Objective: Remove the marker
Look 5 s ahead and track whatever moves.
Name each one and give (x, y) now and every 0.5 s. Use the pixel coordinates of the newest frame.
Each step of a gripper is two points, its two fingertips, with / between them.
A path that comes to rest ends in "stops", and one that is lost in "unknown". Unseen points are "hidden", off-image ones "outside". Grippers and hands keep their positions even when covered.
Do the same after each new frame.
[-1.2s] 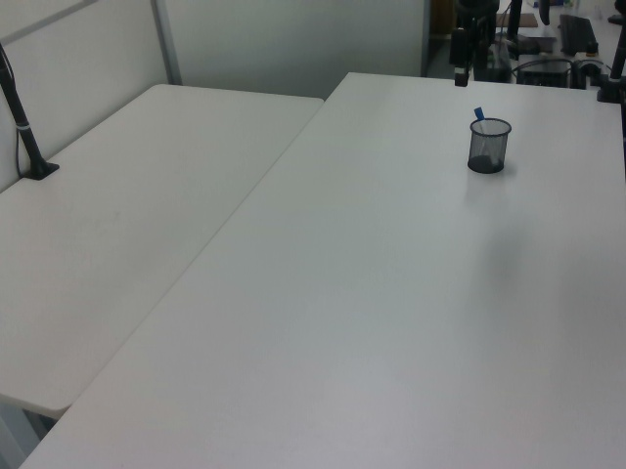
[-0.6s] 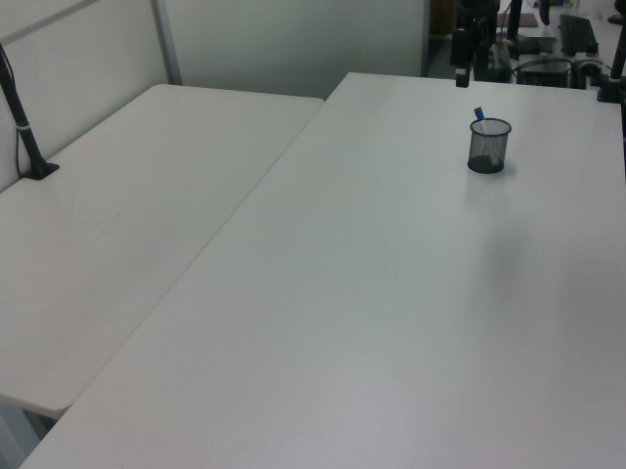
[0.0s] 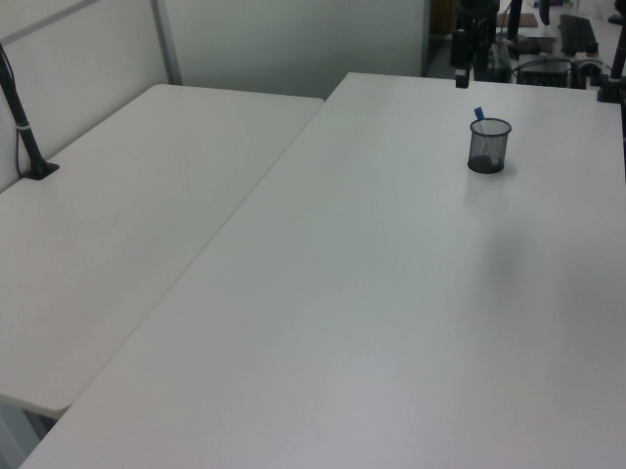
white marker with blue cap: (486, 137) (486, 137) (486, 137) (486, 137) (486, 137) (486, 137) (486, 137) (485, 133) (479, 115) (470, 103) (458, 139)
gripper: (480, 70)/(462, 87) (480, 71)/(462, 88) (474, 78)/(456, 95) (471, 86)/(451, 101) (492, 86)/(473, 98) (486, 106)/(470, 117) (479, 112)/(470, 118) (473, 112)/(469, 114) (467, 96)/(463, 98) (457, 67)/(454, 69) (438, 106)/(435, 108)

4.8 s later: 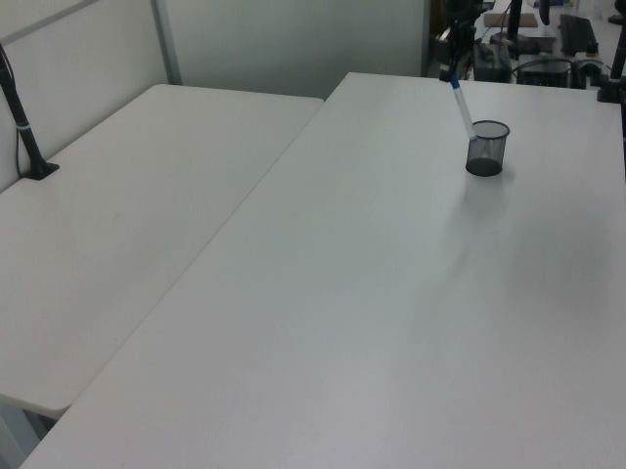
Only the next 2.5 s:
white marker with blue cap: (464, 107) (449, 185) (442, 214) (448, 210) (456, 198) (461, 190)
gripper: (448, 81)/(444, 83) (426, 159)/(423, 162) (408, 201)/(403, 209) (400, 185)/(388, 202) (429, 114)/(411, 134) (477, 63)/(457, 80)

